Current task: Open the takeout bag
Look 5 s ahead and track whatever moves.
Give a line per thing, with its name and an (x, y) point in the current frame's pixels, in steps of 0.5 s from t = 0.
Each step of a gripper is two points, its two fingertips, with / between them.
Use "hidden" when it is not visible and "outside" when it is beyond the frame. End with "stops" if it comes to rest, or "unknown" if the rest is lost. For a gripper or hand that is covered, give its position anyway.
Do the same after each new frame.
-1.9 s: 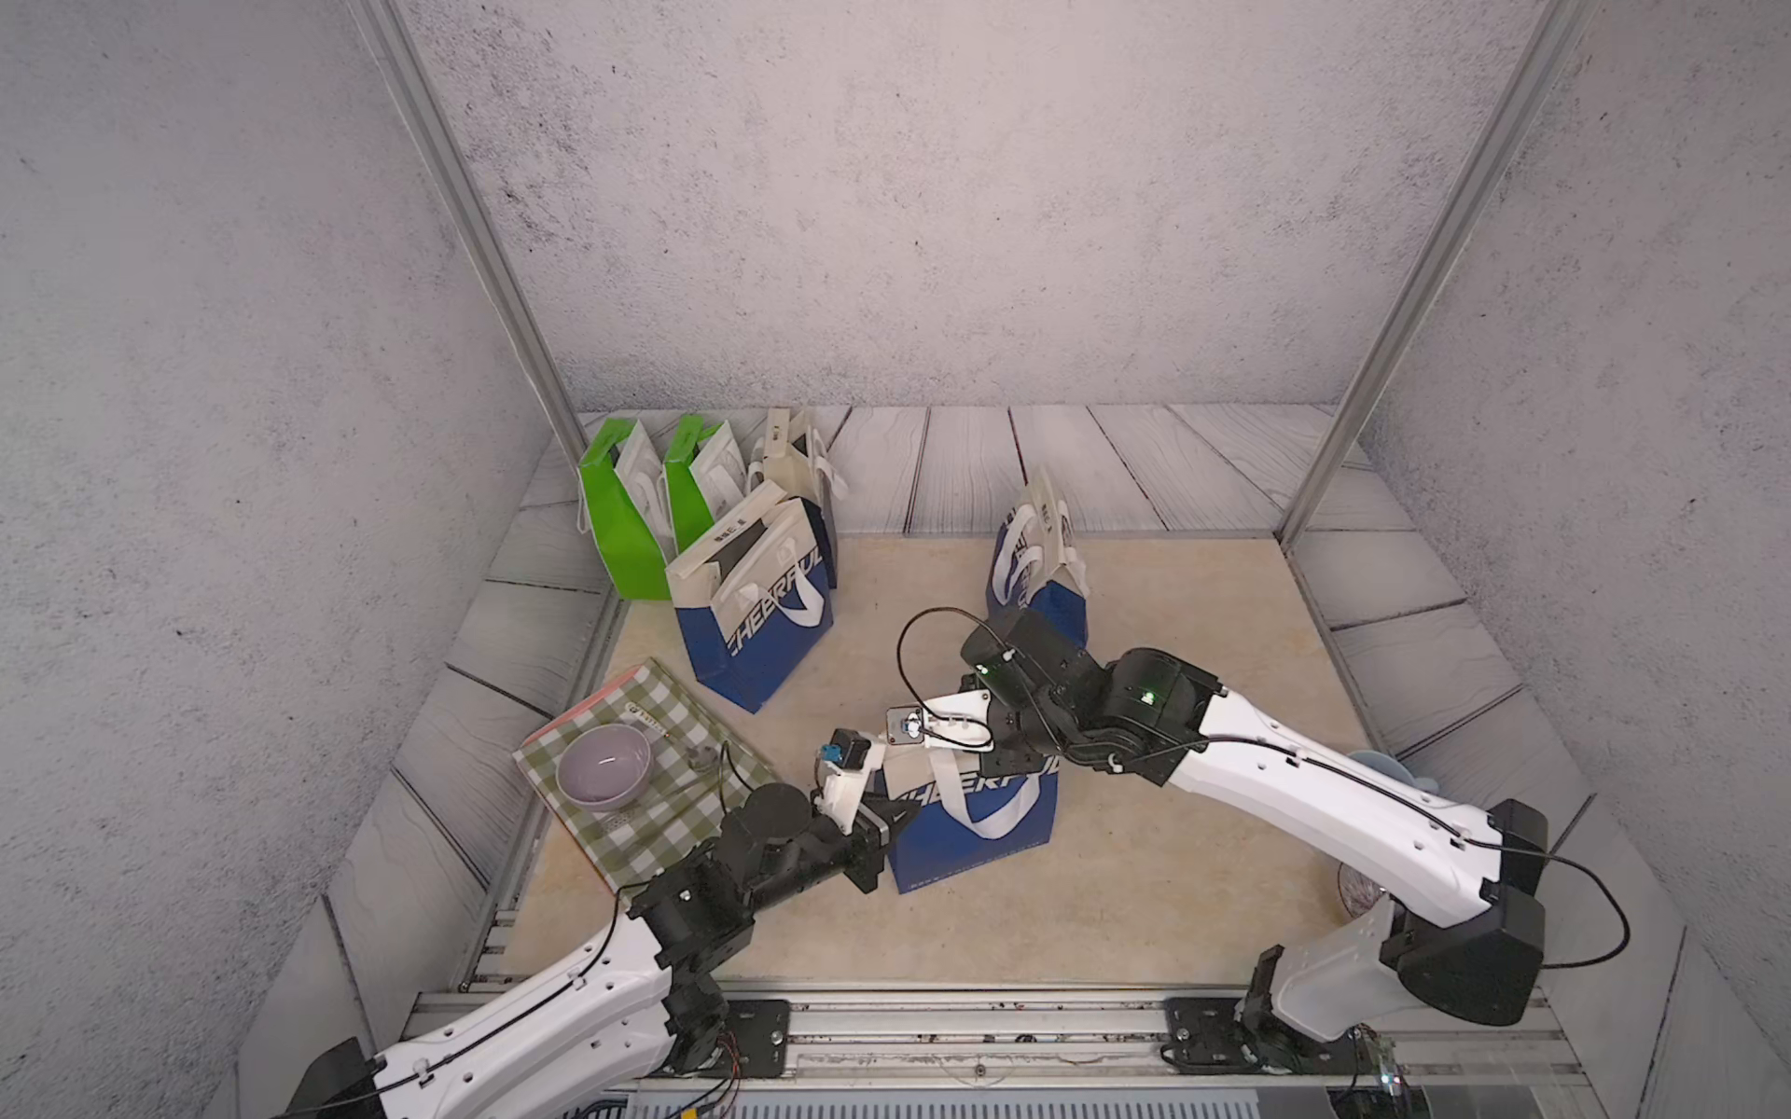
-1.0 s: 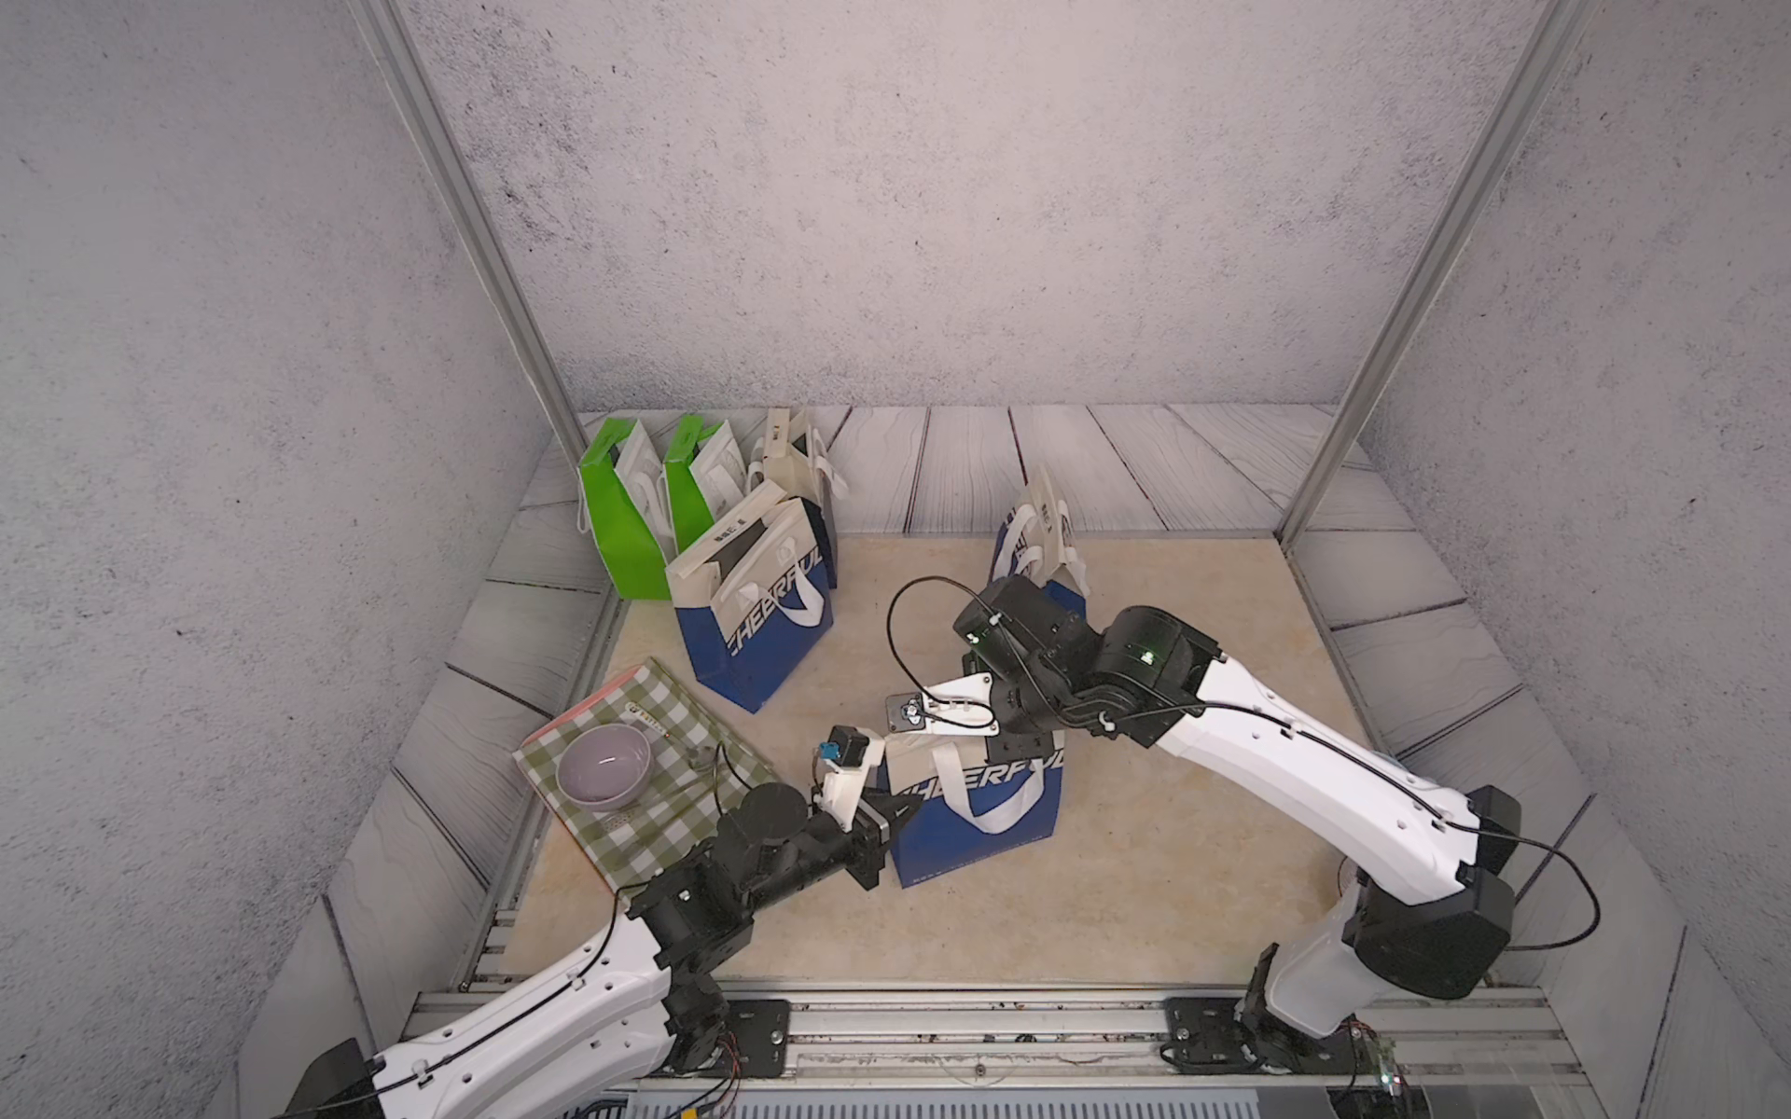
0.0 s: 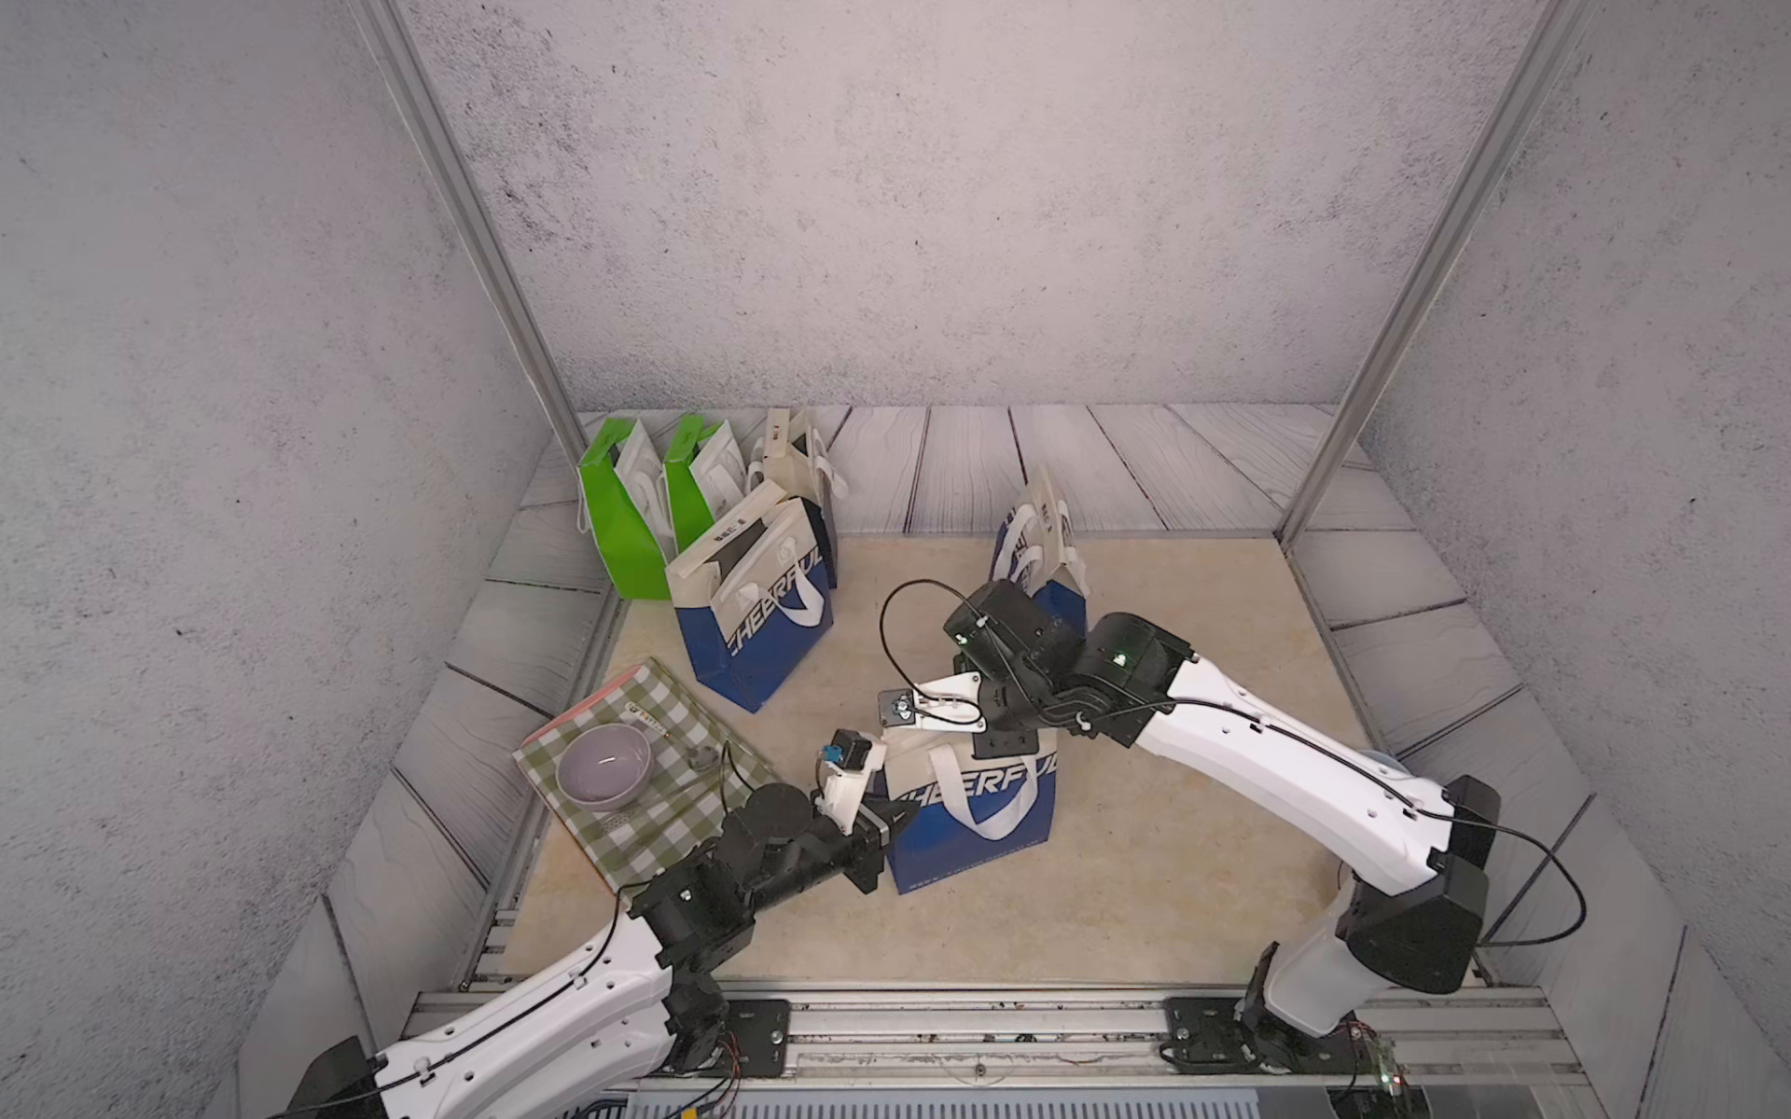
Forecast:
robot's right gripper: (960, 708)/(960, 704) (982, 715)/(982, 699) (980, 718)/(981, 702) (974, 717)/(976, 699) (973, 721)/(975, 706) (970, 721)/(972, 709) (969, 707)/(969, 706) (975, 706)/(975, 705) (977, 702)/(977, 701) (978, 680)/(978, 680) (973, 680)/(974, 669)

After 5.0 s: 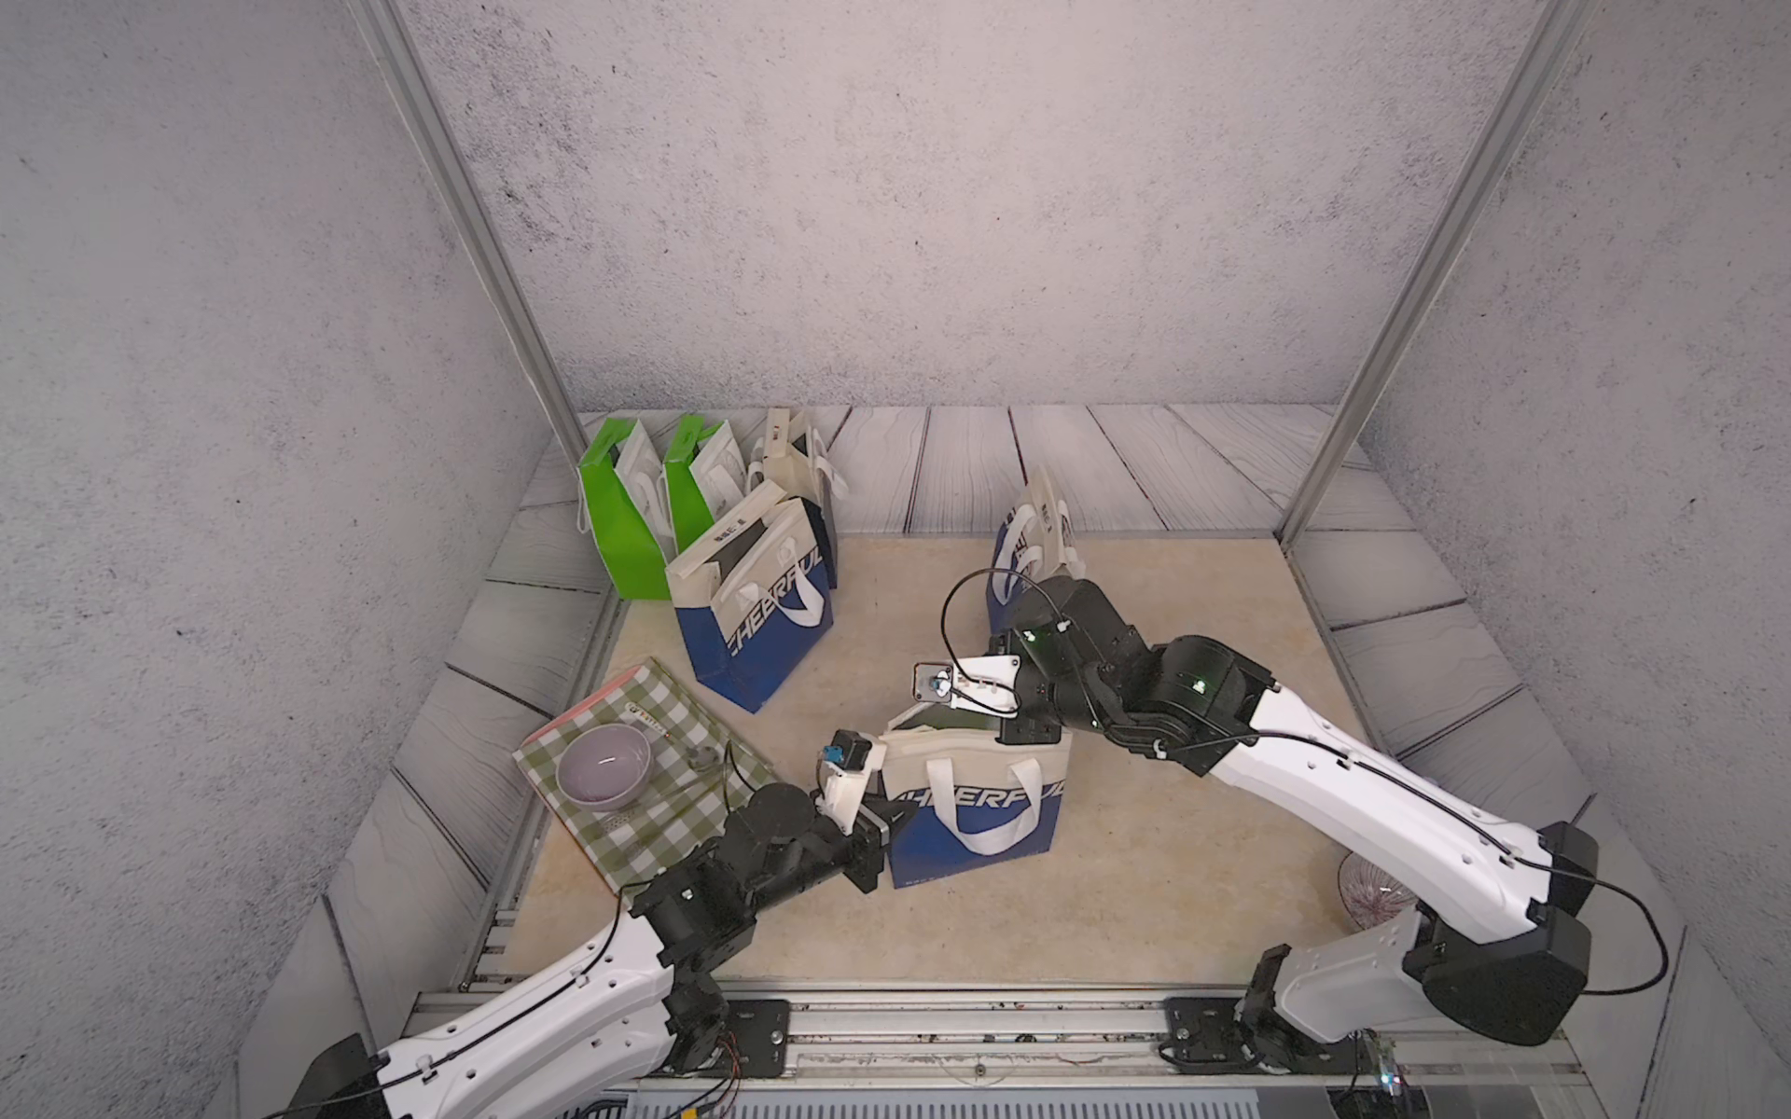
blue and beige takeout bag: (971, 789) (970, 776) (969, 763) (958, 744) (909, 700) (861, 656) (831, 629) stops
blue and beige takeout bag: (1038, 585) (1038, 585) (1038, 585) (1038, 585) (1038, 585) (1038, 585) (1038, 585) (1037, 585) (1030, 615) (1017, 670) (1001, 728)
robot's left gripper: (913, 804)/(914, 805) (899, 798)/(923, 816) (924, 766)/(932, 773) (909, 693)/(910, 694) (815, 610)/(817, 611) (799, 618)/(837, 622) (758, 608)/(813, 612) (778, 668)/(826, 682) (814, 709)/(851, 722) (828, 720)/(862, 731) (834, 729)/(869, 742)
robot's right gripper: (973, 680)/(974, 669) (968, 649)/(976, 623) (1011, 643)/(1026, 612) (1046, 669)/(1066, 638) (1047, 681)/(1066, 651) (1045, 676)/(1065, 648) (1092, 608)/(1128, 595) (1036, 535)/(1068, 531) (1048, 572)/(1049, 571) (1043, 670)/(1043, 669) (1027, 733)/(1028, 732)

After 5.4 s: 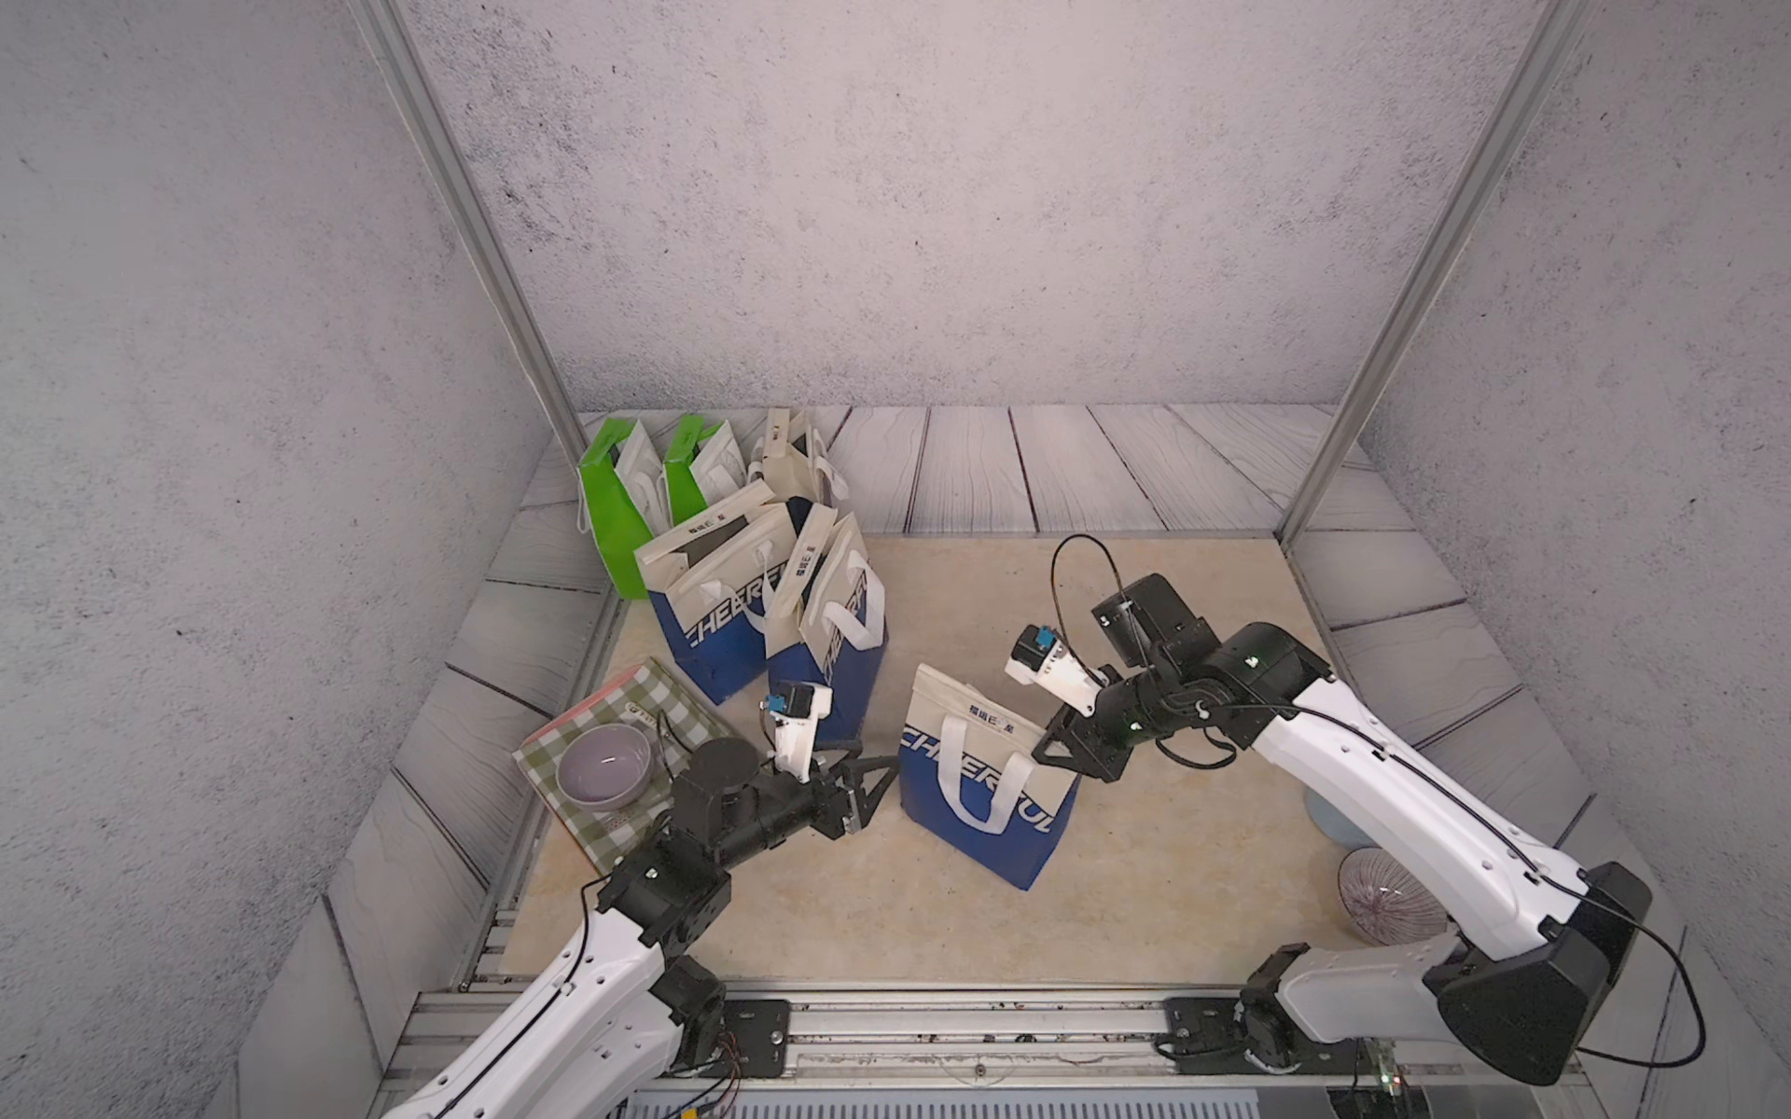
blue and beige takeout bag: (988, 775) (1007, 763) (1014, 762) (1019, 764) (1029, 770) (1014, 758) (989, 739) stops
robot's left gripper: (862, 744)/(898, 760) (887, 739)/(925, 759) (923, 755)/(957, 784) (953, 758)/(975, 781) (981, 780)/(982, 781) (962, 764)/(963, 765) stops
robot's right gripper: (1036, 758)/(1047, 739) (1078, 744)/(1102, 718) (1072, 718)/(1099, 691) (1076, 727)/(1100, 693) (1057, 737)/(1078, 703) (1004, 736)/(1018, 698) (954, 724)/(965, 689) (952, 714)/(962, 684) (946, 697)/(956, 671) stops

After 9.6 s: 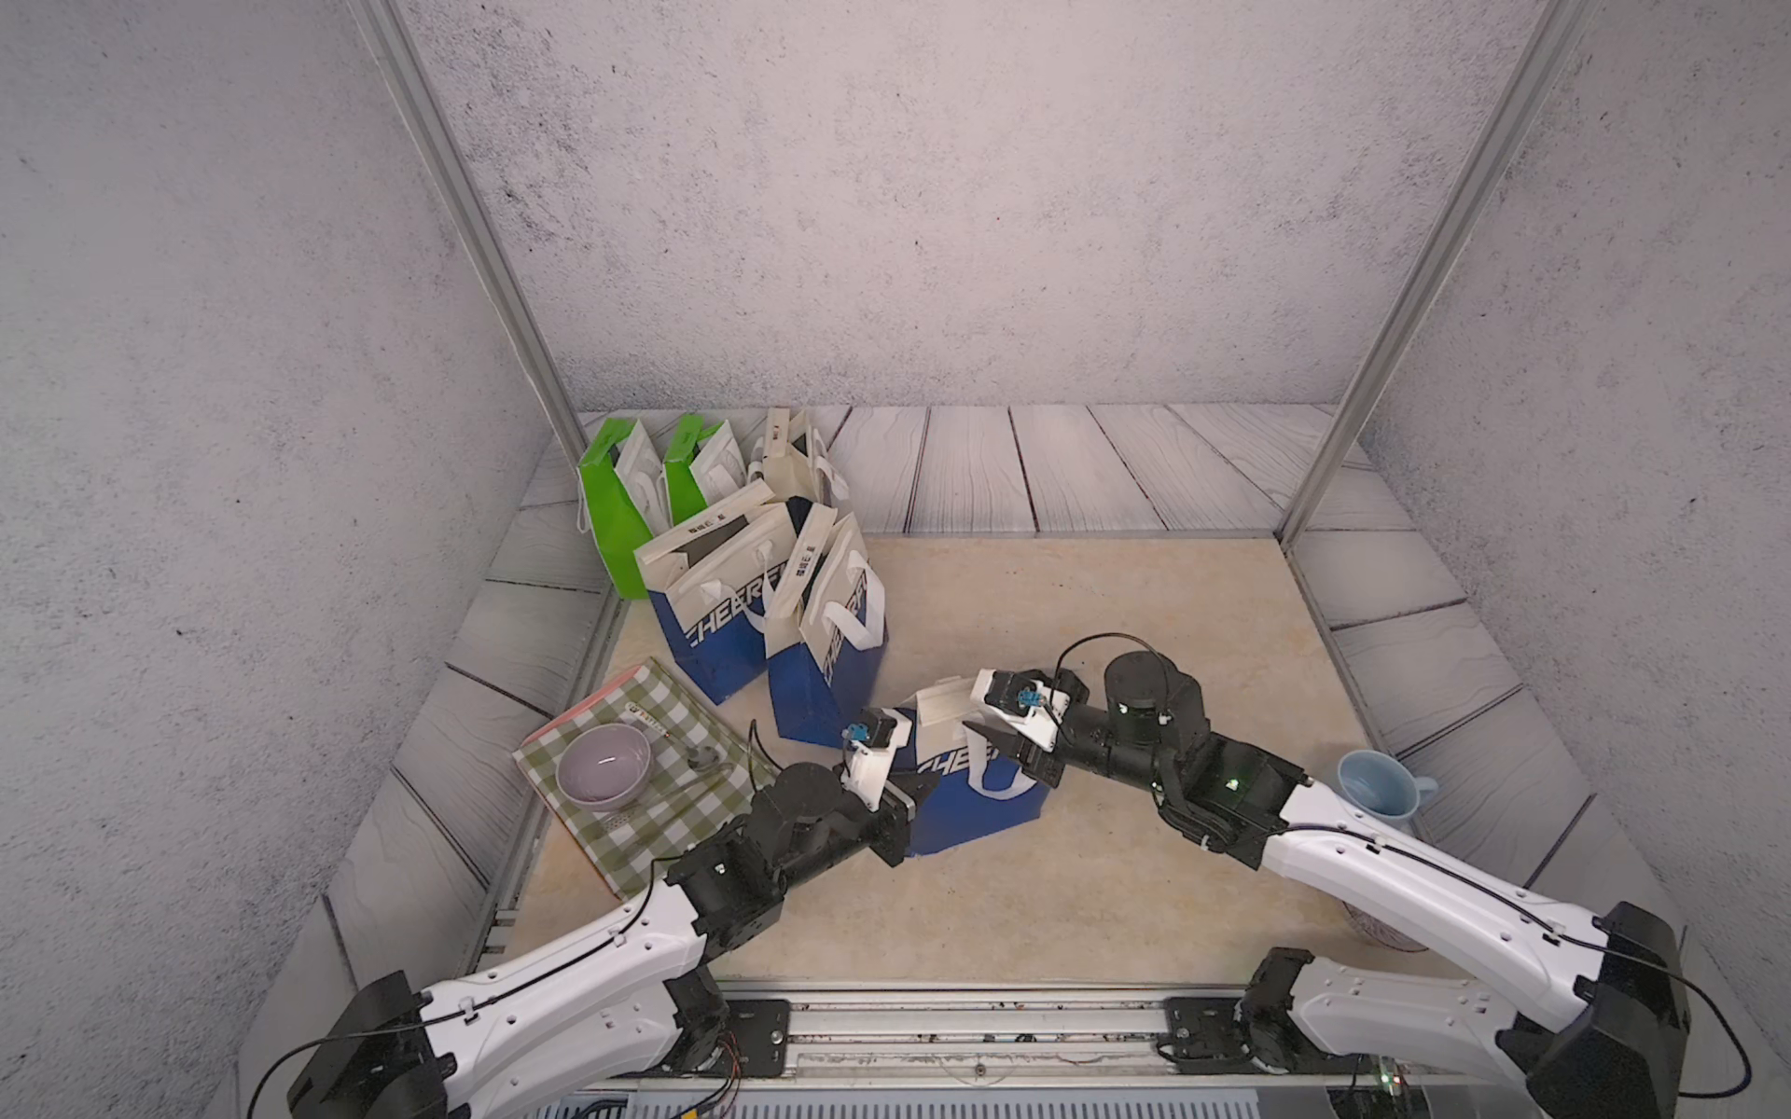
robot's right gripper: (965, 723)/(978, 686) (944, 725)/(959, 686) (946, 705)/(963, 670) (941, 698)/(954, 674) (933, 700)/(950, 667) (936, 677)/(936, 677) (941, 667)/(941, 666) (965, 638)/(965, 637) (957, 641)/(957, 641) (953, 657)/(956, 648) (955, 681)/(963, 659)

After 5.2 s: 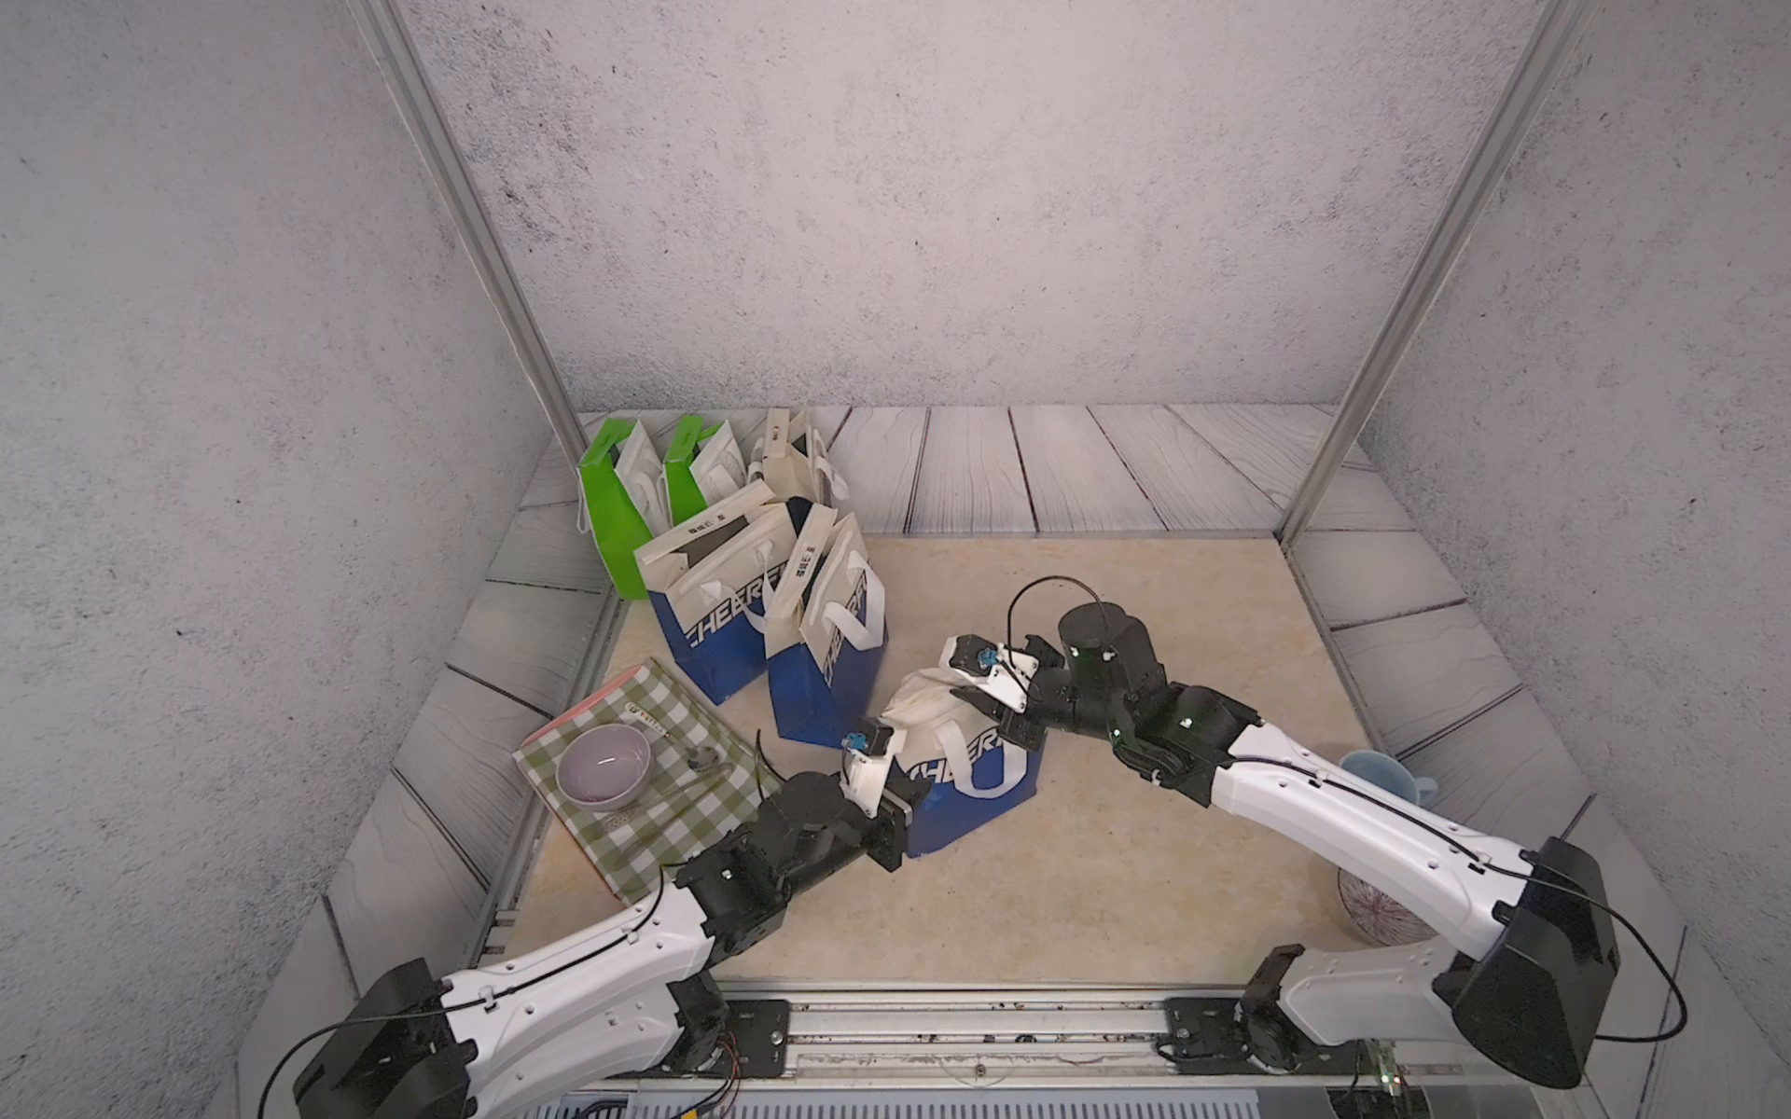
robot's right gripper: (953, 691)/(961, 668) (954, 699)/(956, 692) (955, 683)/(956, 683) (960, 670)/(960, 669) (966, 660)/(966, 660) (965, 668)/(965, 668) (968, 693)/(971, 676) (978, 684)/(978, 684) (982, 665)/(982, 665) (983, 647)/(983, 646) (989, 676)/(992, 661)

